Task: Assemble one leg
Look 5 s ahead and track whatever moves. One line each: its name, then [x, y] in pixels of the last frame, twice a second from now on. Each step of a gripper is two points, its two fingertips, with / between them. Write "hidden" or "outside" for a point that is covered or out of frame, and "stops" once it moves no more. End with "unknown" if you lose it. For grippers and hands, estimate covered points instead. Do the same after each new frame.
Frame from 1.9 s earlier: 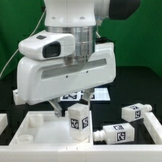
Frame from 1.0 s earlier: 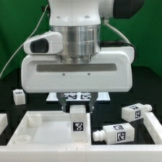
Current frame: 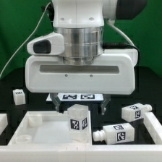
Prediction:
gripper: [64, 112]/[97, 113] [63, 115]/[94, 109] [67, 118]/[92, 109] [70, 117]/[83, 112] [72, 116]/[82, 112] [71, 115]/[85, 114] [73, 114]/[86, 117] [69, 112]/[94, 116] [64, 110]/[98, 110] [69, 114]/[97, 109] [68, 118]/[87, 110]

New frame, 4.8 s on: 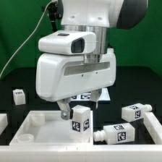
gripper: [70, 118]/[90, 110] [72, 116]/[83, 112] [72, 115]/[84, 112] [73, 114]/[87, 114] [73, 113]/[89, 115] [66, 114]/[98, 113] [64, 116]/[93, 111] [67, 121]/[86, 111] [72, 118]/[79, 114] [71, 117]/[83, 114] [75, 115]/[89, 116]

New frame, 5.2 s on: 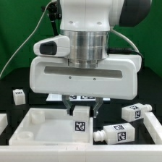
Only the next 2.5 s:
gripper: [75, 115]/[90, 116] [66, 115]/[96, 112] [68, 117]/[90, 109] [70, 121]/[83, 110] [81, 120]/[80, 109] [79, 117]/[80, 112]

